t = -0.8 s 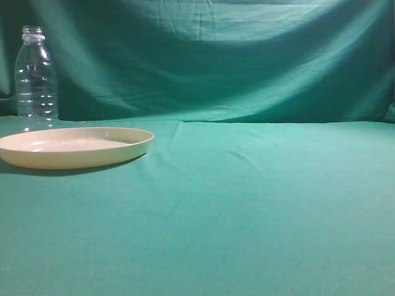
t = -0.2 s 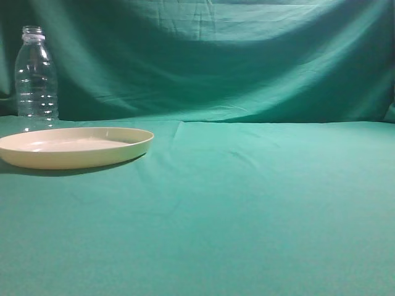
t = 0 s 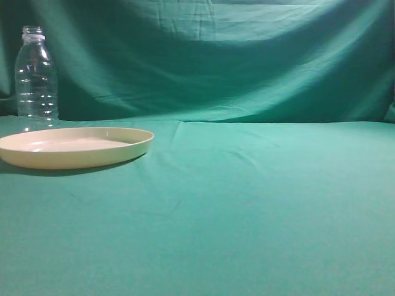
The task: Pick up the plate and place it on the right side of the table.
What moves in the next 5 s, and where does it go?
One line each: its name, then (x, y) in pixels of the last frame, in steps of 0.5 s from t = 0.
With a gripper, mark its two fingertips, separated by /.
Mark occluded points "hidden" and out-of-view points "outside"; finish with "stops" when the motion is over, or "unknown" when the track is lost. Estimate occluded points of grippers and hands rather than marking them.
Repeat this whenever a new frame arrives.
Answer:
cream round plate: (75, 148) (75, 148) (75, 148) (75, 148) (75, 148) (75, 148) (74, 148) (64, 149) (115, 126) (262, 100) (356, 121)
black robot gripper: outside outside outside outside (199, 30)/(210, 34) (151, 91)/(179, 91) (116, 139)/(153, 137) (125, 141)/(145, 144) (167, 100)/(176, 103) (301, 65)/(307, 67) outside

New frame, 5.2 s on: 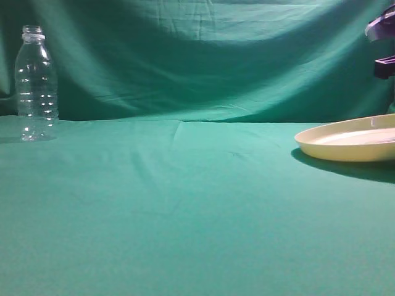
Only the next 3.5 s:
cream round plate: (372, 139) (376, 150) stops

